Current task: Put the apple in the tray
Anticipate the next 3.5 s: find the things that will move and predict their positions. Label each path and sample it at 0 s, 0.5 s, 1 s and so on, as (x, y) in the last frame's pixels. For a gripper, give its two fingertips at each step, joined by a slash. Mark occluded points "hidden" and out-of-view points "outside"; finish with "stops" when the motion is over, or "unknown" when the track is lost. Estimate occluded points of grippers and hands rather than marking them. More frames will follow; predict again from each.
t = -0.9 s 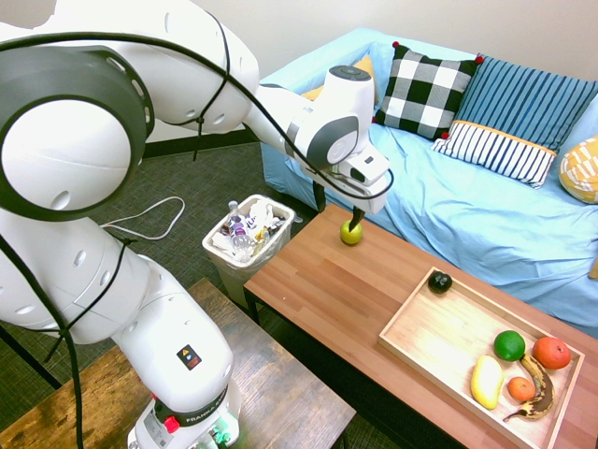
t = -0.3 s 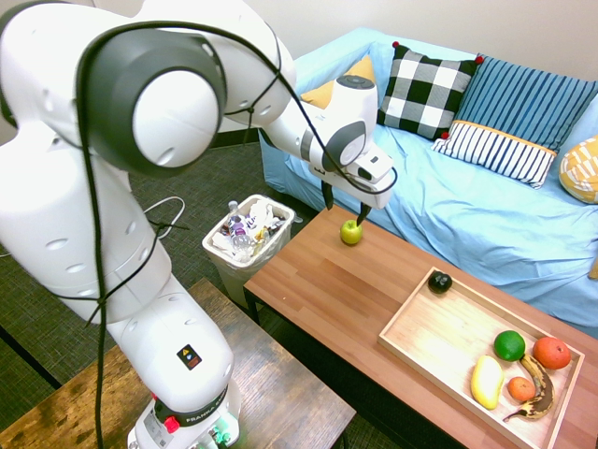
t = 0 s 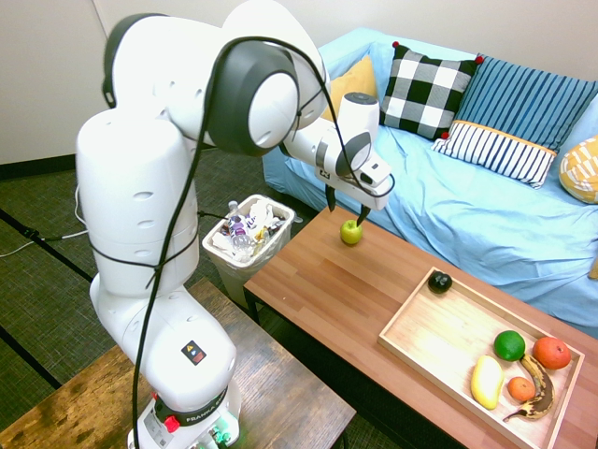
green apple: (351, 232) (351, 232) (351, 232) (351, 232) (379, 241) (421, 255) (449, 286) (451, 316)
gripper: (359, 223)/(336, 209) (360, 231)/(339, 219) (362, 239)/(342, 227) (361, 240)/(342, 228) (364, 230)/(348, 220) (421, 245)/(405, 230) (455, 303)/(440, 283) (452, 331)/(439, 310)

